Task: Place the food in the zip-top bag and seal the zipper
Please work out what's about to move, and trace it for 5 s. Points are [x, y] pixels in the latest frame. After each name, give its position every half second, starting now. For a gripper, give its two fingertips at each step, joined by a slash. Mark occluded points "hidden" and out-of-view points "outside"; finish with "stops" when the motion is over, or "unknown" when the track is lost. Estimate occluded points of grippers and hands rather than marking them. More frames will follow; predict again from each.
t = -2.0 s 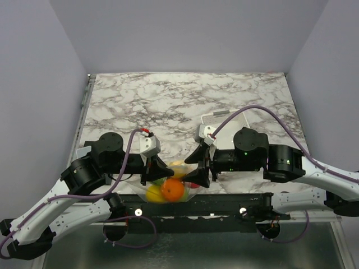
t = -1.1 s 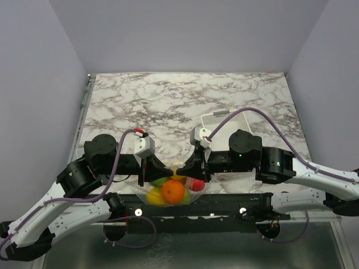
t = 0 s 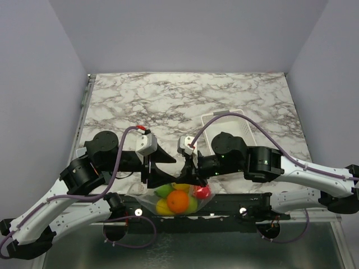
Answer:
clear zip-top bag of toy fruit: [176, 196] [177, 196] [177, 195] [177, 196] [177, 195] [185, 188] [194, 180] [197, 168] [202, 156] [206, 144] [206, 143]
robot's left gripper: [177, 162]/[179, 179] [181, 169]/[180, 179] [181, 171]/[180, 178] [180, 174]/[180, 175] [181, 174]/[181, 174] [181, 172]/[181, 173] [182, 170]/[182, 170] [179, 166]/[179, 167] [175, 162]/[175, 162] [171, 164]/[171, 165] [169, 163]/[169, 164]
robot's right gripper: [175, 181]/[175, 181] [175, 181]/[175, 181] [175, 181]/[175, 181] [175, 181]/[175, 181] [176, 179]/[176, 179] [183, 172]/[183, 172] [196, 155]/[196, 155] [200, 141]/[200, 141] [210, 126]/[210, 126] [222, 113]/[222, 113] [222, 112]/[222, 112]

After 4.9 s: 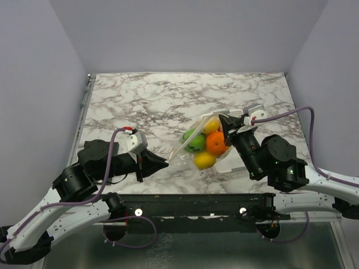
clear zip-top bag of toy fruit: [206, 143] [205, 143] [213, 136] [199, 151] [193, 165] [192, 173] [193, 174] [191, 170] [184, 150] [168, 125] [155, 111]
robot's left gripper: [169, 163]/[169, 164] [168, 162]/[169, 165] [161, 148]/[171, 164] [161, 137]/[174, 154] [169, 138]/[180, 158] [177, 146]/[185, 165] [184, 158]/[185, 163] [185, 158]/[185, 158] [177, 142]/[177, 142] [160, 114]/[160, 114] [152, 101]/[152, 101]
robot's right gripper: [222, 112]/[222, 112] [222, 113]/[222, 113] [219, 116]/[219, 116] [200, 128]/[200, 128] [194, 146]/[194, 146] [192, 154]/[192, 154] [192, 156]/[192, 156] [194, 153]/[194, 153] [204, 147]/[214, 136] [212, 142]/[226, 133] [210, 144]/[227, 134]

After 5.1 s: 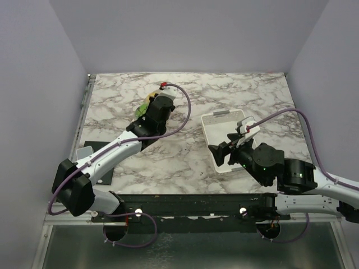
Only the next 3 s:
clear zip-top bag of toy fruit: [153, 108] [165, 127] [165, 140] [166, 141] stops
robot's left gripper: [153, 104]/[153, 104] [172, 124]/[172, 124] [178, 149]/[178, 149] [175, 151]/[192, 158] [178, 139]/[196, 148] [151, 119]/[172, 123] [135, 124]/[155, 124]
robot's right gripper: [209, 144]/[227, 134] [212, 147]/[230, 137] [216, 148]/[234, 140] [212, 151]/[231, 144] [209, 144]/[230, 138] [227, 126]/[248, 126] [236, 126]/[256, 128]

